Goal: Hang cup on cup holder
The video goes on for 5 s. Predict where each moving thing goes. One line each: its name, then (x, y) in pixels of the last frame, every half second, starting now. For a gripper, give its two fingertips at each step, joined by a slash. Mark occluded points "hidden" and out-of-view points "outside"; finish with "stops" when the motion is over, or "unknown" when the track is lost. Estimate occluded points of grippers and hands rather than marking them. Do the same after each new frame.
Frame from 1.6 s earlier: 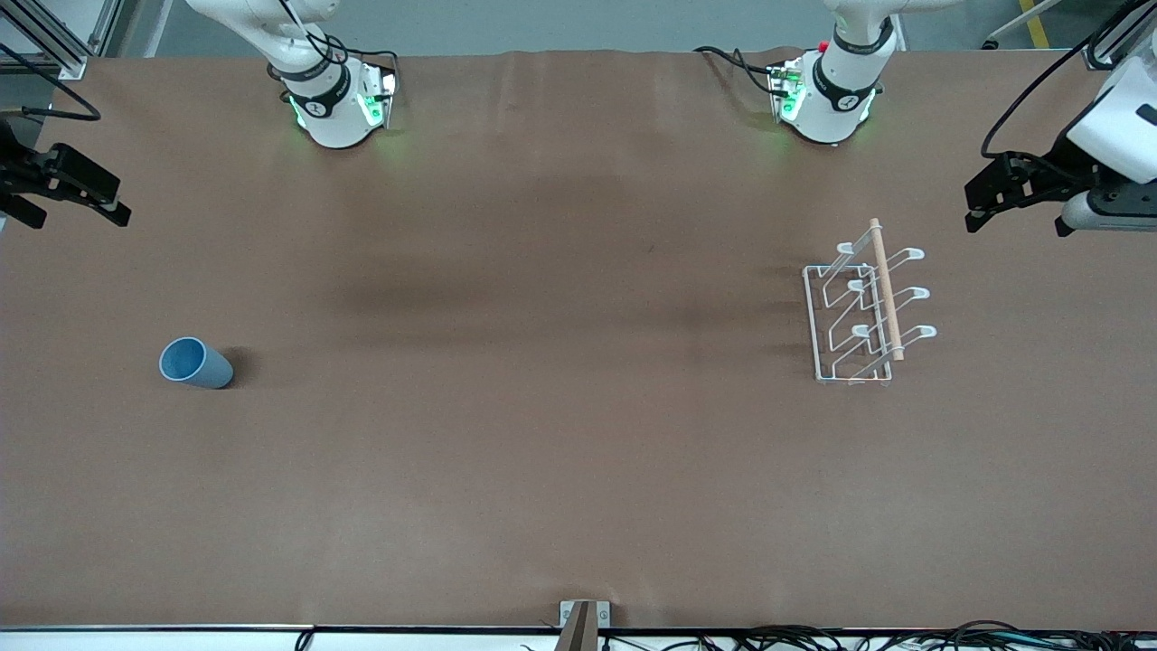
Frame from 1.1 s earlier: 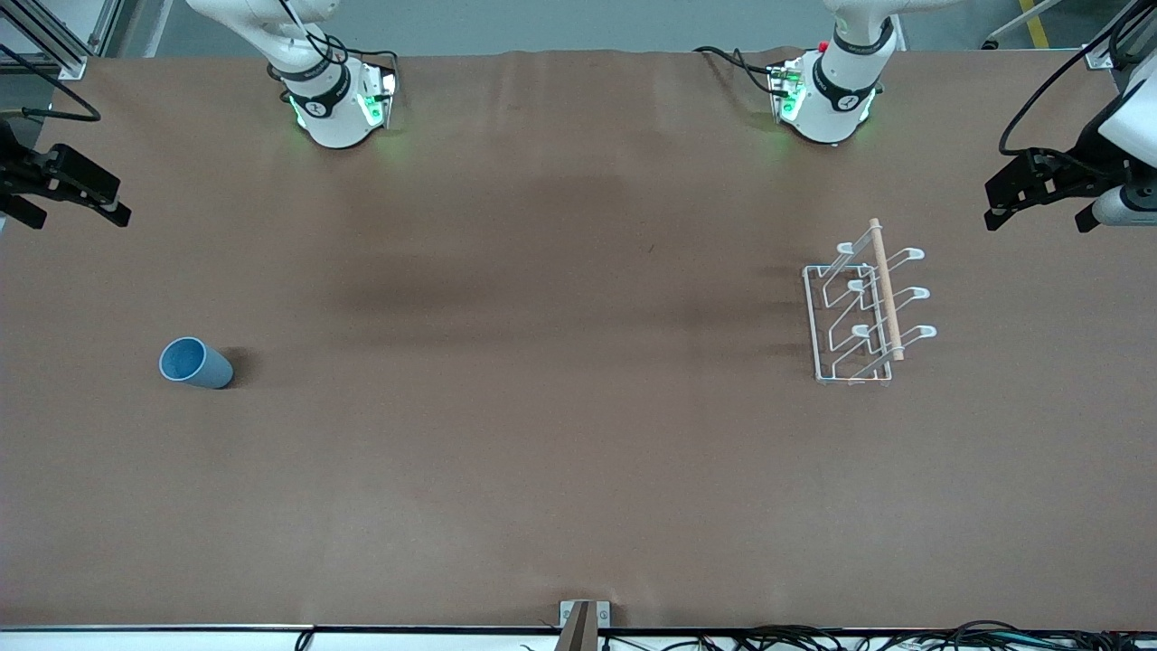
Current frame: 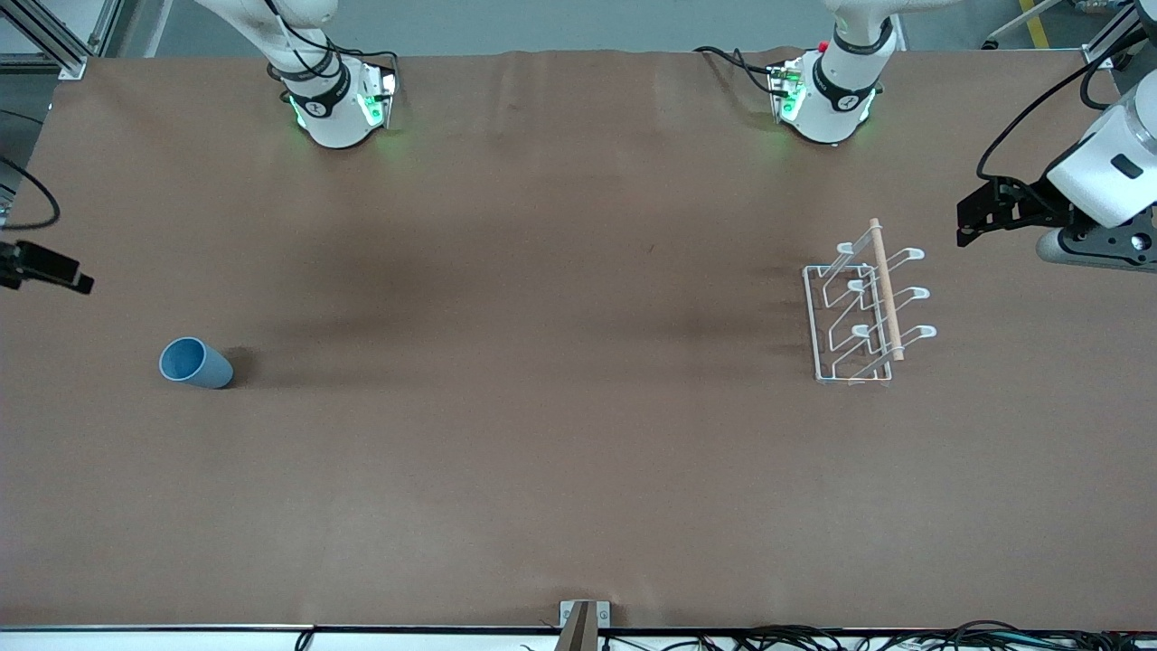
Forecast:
blue cup: (195, 363) (197, 363) (198, 363) (195, 363) (196, 363) (198, 356) (211, 345) (264, 306) (323, 257) (374, 226) (390, 229)
robot's left gripper: (963, 241)/(1042, 250) (965, 247)/(1042, 245) (963, 248)/(1040, 246) (953, 253)/(1028, 251) (932, 253)/(1006, 254) (896, 246)/(970, 252) (879, 237)/(954, 246) (858, 228)/(934, 241) (815, 206)/(890, 225) (732, 159)/(801, 189) (631, 125)/(690, 170)
robot's right gripper: (21, 280)/(86, 285) (76, 343)/(127, 348) (133, 361)/(177, 365) (146, 353)/(185, 358) (169, 353)/(187, 355) (175, 356)/(177, 356) (180, 346)/(182, 346) (247, 306)/(249, 306) (309, 254)/(309, 253) (359, 232)/(359, 231) (375, 236)/(375, 235)

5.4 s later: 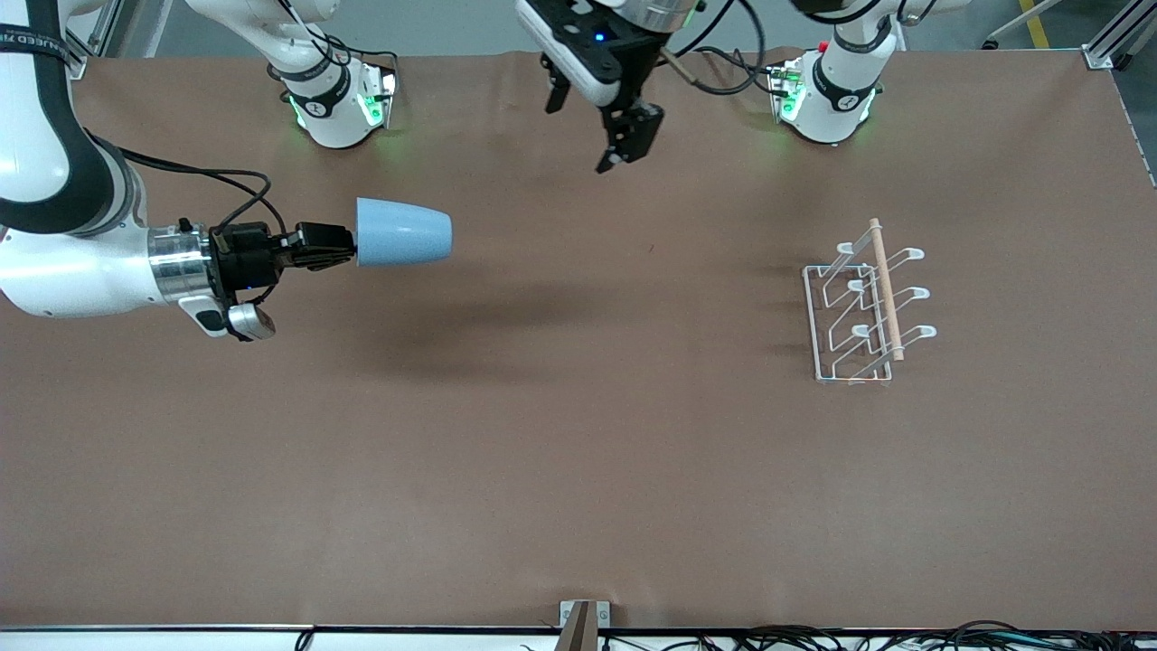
blue cup: (401, 231) (403, 224) (405, 216) (408, 208) (411, 201) (418, 192) (421, 194) (428, 199) (478, 214) (628, 290) (808, 353)
robot's left gripper: (550, 113)/(597, 168) (496, 126)/(532, 184) (489, 142)/(524, 201) (450, 132)/(477, 190) (426, 151)/(451, 208) (415, 164)/(439, 220) (407, 180)/(427, 230) (410, 194)/(427, 236) (474, 207)/(494, 247) (614, 270)/(639, 310) (809, 332)/(833, 377)
robot's right gripper: (386, 238)/(386, 237) (388, 231)/(388, 230) (387, 225)/(387, 224) (387, 223)/(387, 222) (394, 209)/(394, 208) (403, 198)/(404, 196) (404, 200)/(405, 199) (404, 201)/(405, 194) (367, 228)/(376, 205) (273, 272)/(300, 259) (129, 298)/(183, 290)

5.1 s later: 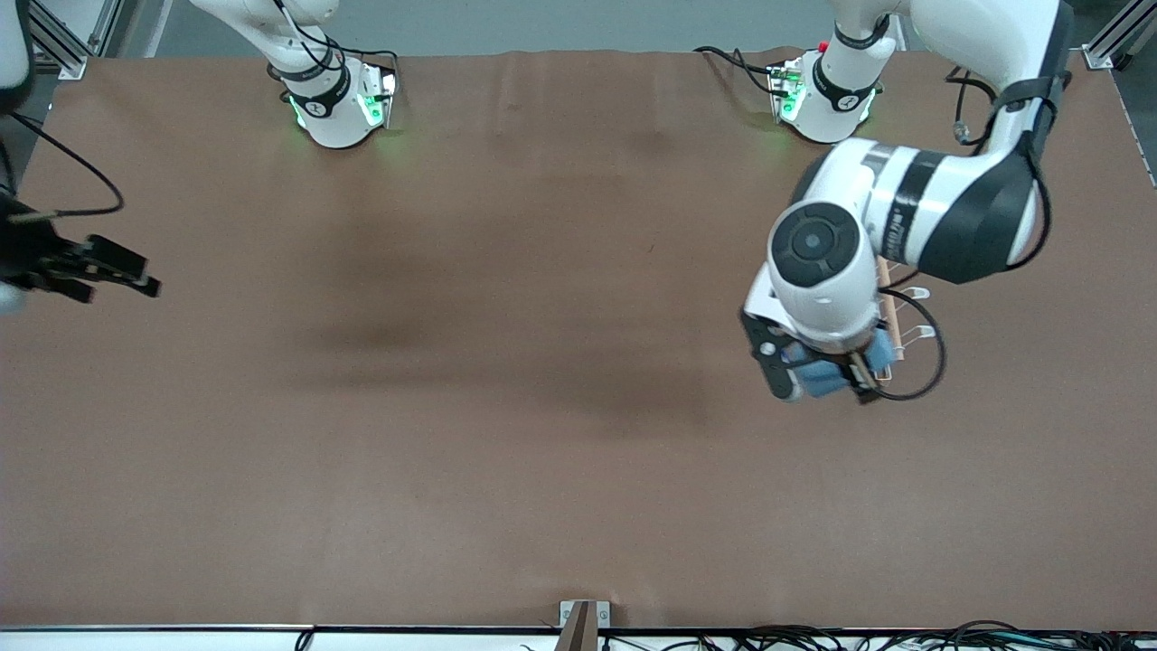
blue cup: (839, 363) (918, 365) (920, 353) (891, 341) (888, 334) (884, 328) (868, 332) (851, 338) (843, 339) stops
robot's left gripper: (839, 339)/(863, 385) (917, 348)/(934, 394) (920, 332)/(934, 378) (897, 323)/(905, 368) (901, 315)/(909, 359) (896, 309)/(905, 352) (890, 306)/(901, 347) (882, 301)/(895, 351) (871, 305)/(891, 355) (838, 301)/(889, 340) (837, 303)/(904, 327)
robot's right gripper: (92, 295)/(154, 290) (24, 231)/(101, 231) (87, 201)/(163, 203) (76, 207)/(153, 206) (76, 218)/(153, 215) (65, 225)/(143, 221) stops

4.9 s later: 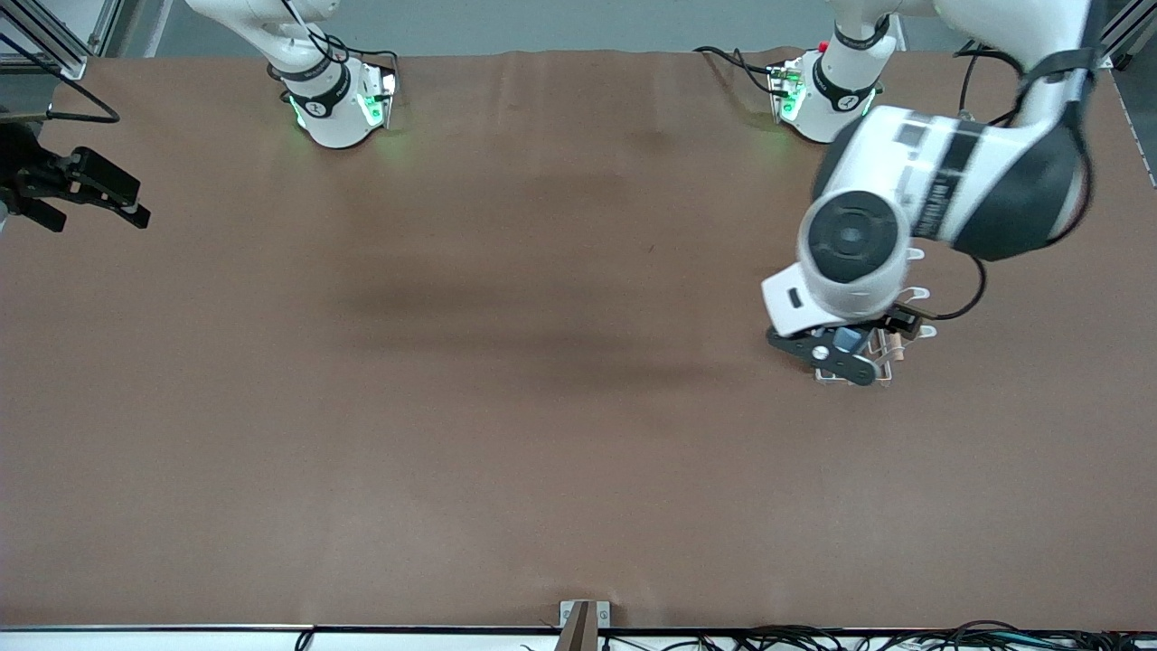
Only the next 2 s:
robot's left gripper: (824, 300)/(889, 326) (888, 298)/(967, 312) (983, 271)/(1066, 277) (961, 228)/(1041, 226) (952, 218)/(1028, 211)

